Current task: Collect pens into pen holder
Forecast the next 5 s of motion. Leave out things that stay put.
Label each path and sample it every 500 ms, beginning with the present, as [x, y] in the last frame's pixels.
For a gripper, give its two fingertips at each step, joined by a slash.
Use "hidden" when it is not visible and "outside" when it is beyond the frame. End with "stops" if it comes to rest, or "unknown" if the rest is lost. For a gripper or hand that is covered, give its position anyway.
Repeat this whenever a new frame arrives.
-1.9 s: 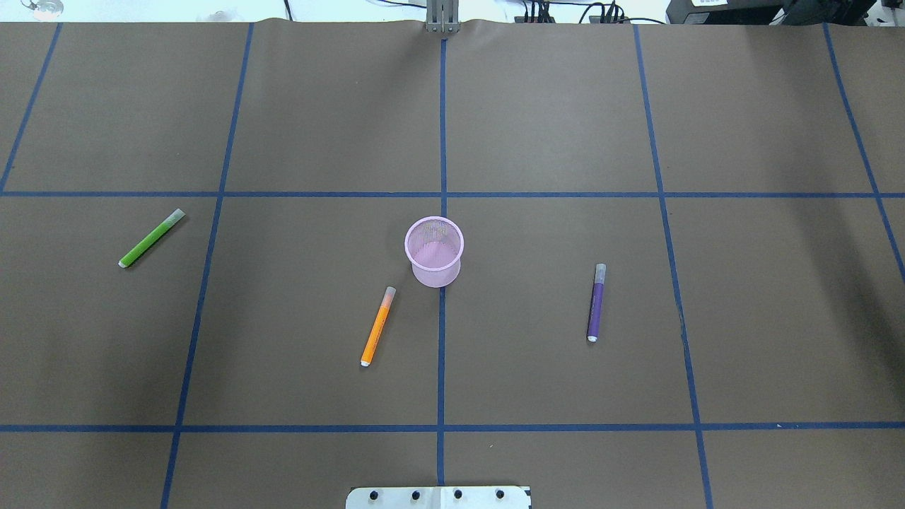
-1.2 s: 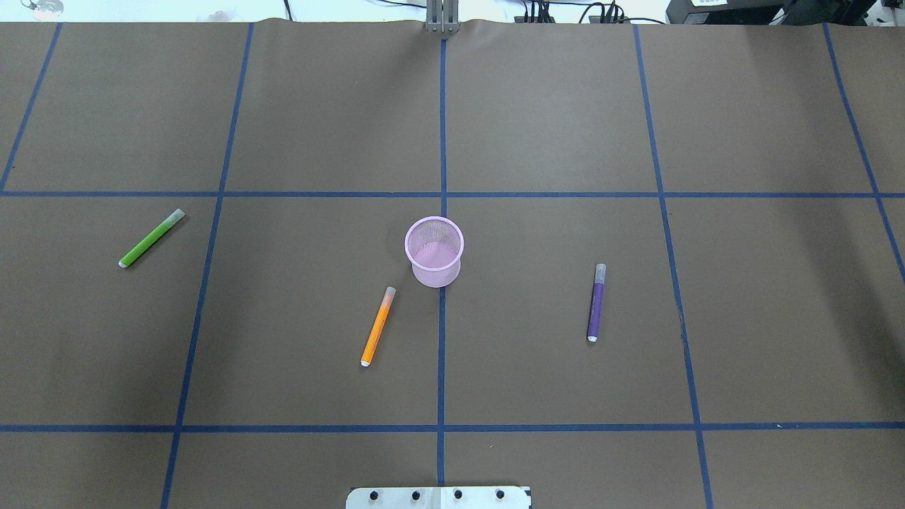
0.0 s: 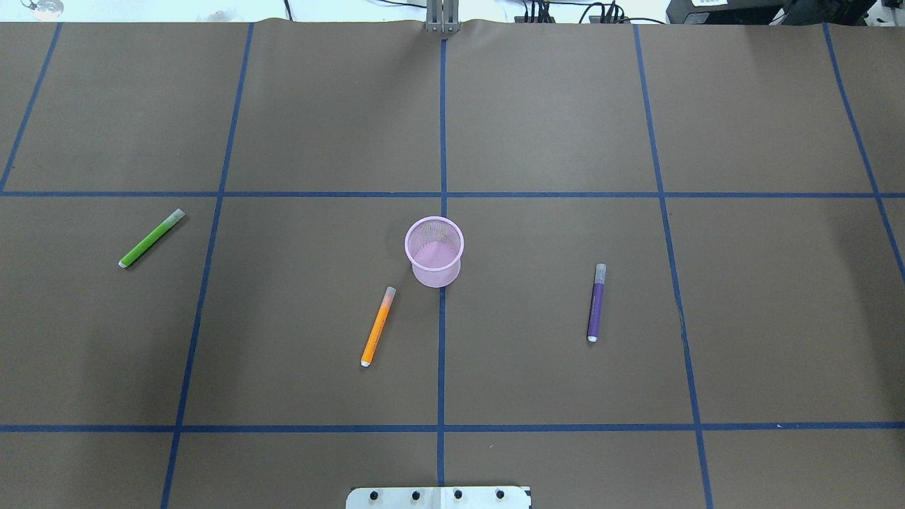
yellow pen: hidden hidden hidden hidden hidden hidden hidden hidden hidden [583, 155] [494, 176]
robot's right gripper: outside outside outside outside outside outside outside outside [779, 133]/[790, 134] [568, 140]/[578, 144] [485, 163]/[495, 168]

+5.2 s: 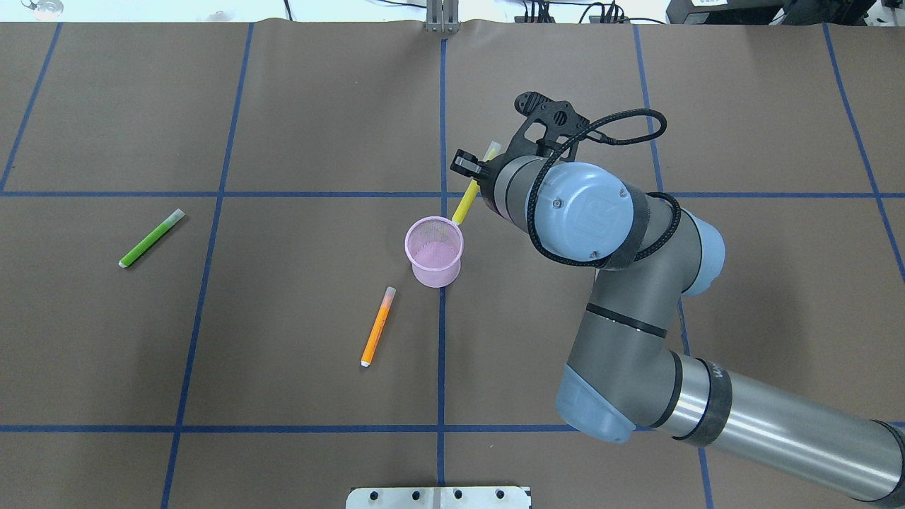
yellow pen: [475, 184] [461, 203] [445, 227] [437, 242] stops
robot's left gripper: outside outside outside [26, 195]/[77, 209] [91, 219]/[130, 248] [134, 202]/[165, 231] [138, 208]/[164, 232] [141, 211]/[166, 232] [148, 212]/[173, 233] stops
robot's right gripper: [477, 171]/[487, 176] [461, 193]/[471, 197] [448, 200]/[469, 208] [480, 169]/[523, 189] [627, 146]/[670, 162] [727, 167]/[770, 171] [751, 171]/[794, 172] stops

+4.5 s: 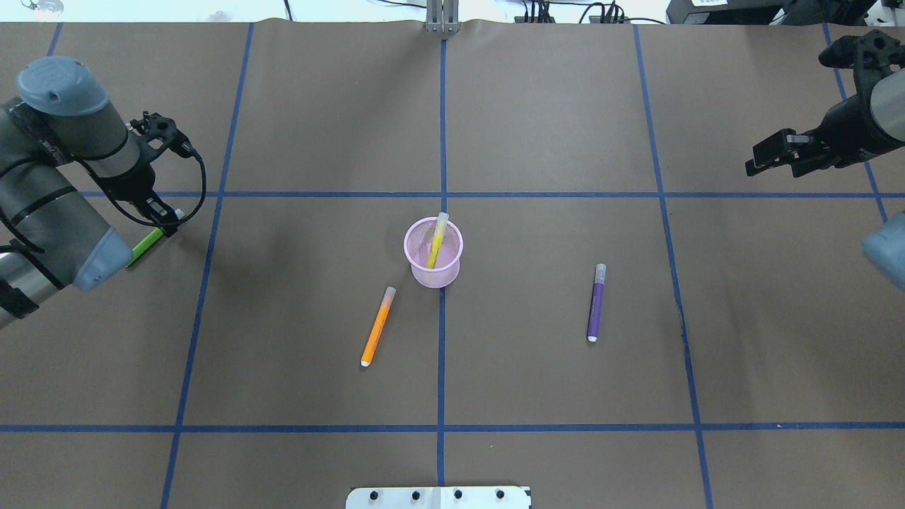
green pen: [151, 239] [151, 239] [151, 239] [160, 241] [202, 224] [301, 194] [409, 186] [450, 182] [453, 200] [452, 217] [445, 231]
robot's left gripper: [150, 215]/[172, 235] [151, 219]/[173, 238] [153, 223]/[173, 240] [163, 238]/[172, 245] [200, 222]/[206, 226] [300, 182]/[308, 186] [424, 172]/[433, 178] [454, 169]/[462, 176] [458, 183]/[465, 190] [453, 203]/[460, 210] [442, 222]/[450, 229]

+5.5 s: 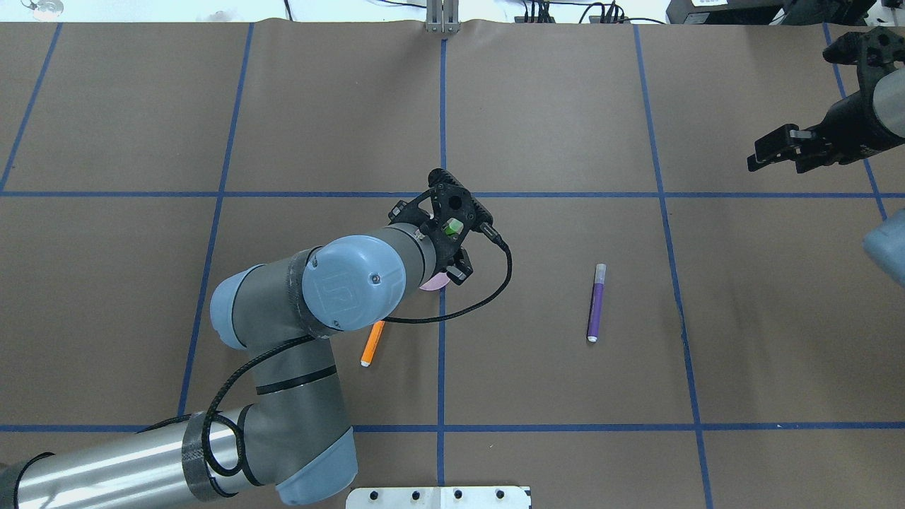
purple pen: [597, 303] [597, 303] [597, 303] [597, 303] [597, 303] [597, 303] [597, 303] [597, 303] [597, 302] [591, 273] [585, 244]
robot's left gripper: [446, 228]/[454, 236] [423, 197]/[463, 235] [318, 188]/[367, 224] [223, 204]/[275, 218] [197, 212]/[248, 221] [197, 212]/[249, 221] [197, 211]/[249, 220] [197, 211]/[249, 220] [198, 210]/[250, 219] [197, 208]/[249, 217] [194, 201]/[246, 209]
robot's right gripper: [751, 166]/[796, 167] [738, 168]/[786, 170] [644, 198]/[697, 208] [584, 237]/[635, 251] [576, 262]/[620, 275] [578, 272]/[616, 283] [576, 285]/[608, 294] [581, 288]/[610, 296] [587, 290]/[611, 297] [596, 292]/[605, 294] [585, 235]/[595, 239]

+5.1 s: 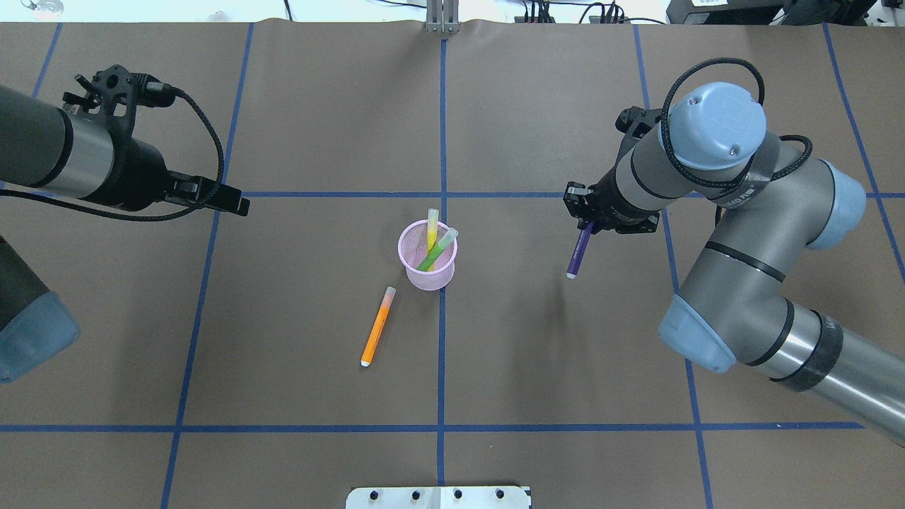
purple pen: [584, 239] [531, 219] [477, 199] hidden [420, 260] stops
robot's left gripper: [194, 200]/[246, 209] [195, 198]/[248, 207] [196, 200]/[248, 208] [195, 201]/[247, 209] [197, 200]/[248, 208] [220, 193]/[271, 200] [288, 225]/[334, 242] [331, 272]/[373, 300] [356, 283]/[390, 306] [361, 300]/[393, 321] [362, 303]/[390, 322]
robot's right gripper: [581, 223]/[591, 226] [537, 179]/[547, 184] [478, 180]/[489, 184] [441, 192]/[452, 195] [429, 212]/[454, 218] [430, 198]/[490, 212] [532, 165]/[591, 175] [616, 151]/[674, 157] [641, 149]/[698, 154] stops

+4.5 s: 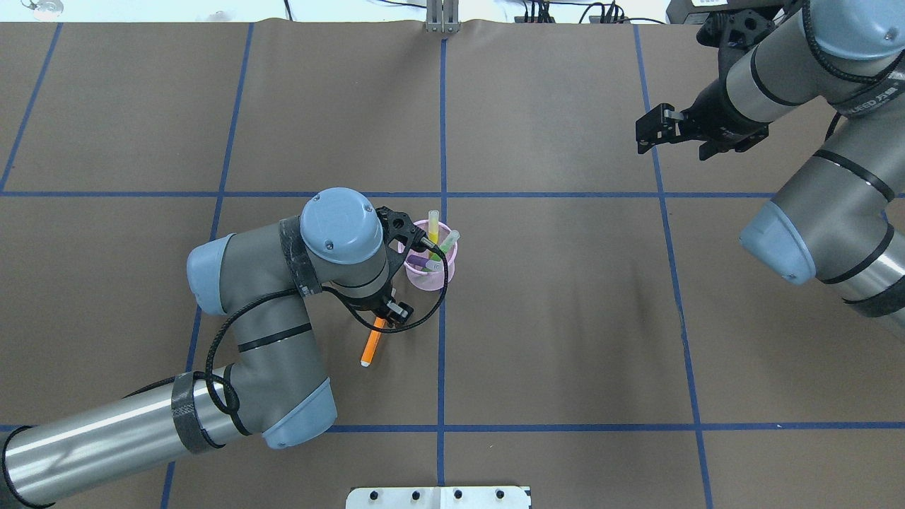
orange pen: [378, 327] [378, 327] [378, 327] [378, 327] [372, 324] [370, 312] [368, 257] [390, 217] [421, 190] [421, 210] [426, 242]
robot's left gripper: [361, 300]/[393, 322] [362, 303]/[390, 322] [363, 303]/[391, 322] [364, 305]/[389, 322] [367, 307]/[385, 320] [375, 307]/[383, 312] [369, 244]/[378, 248] [397, 187]/[406, 189] [420, 176]/[430, 178] [418, 190]/[428, 192] [410, 195]/[441, 201]

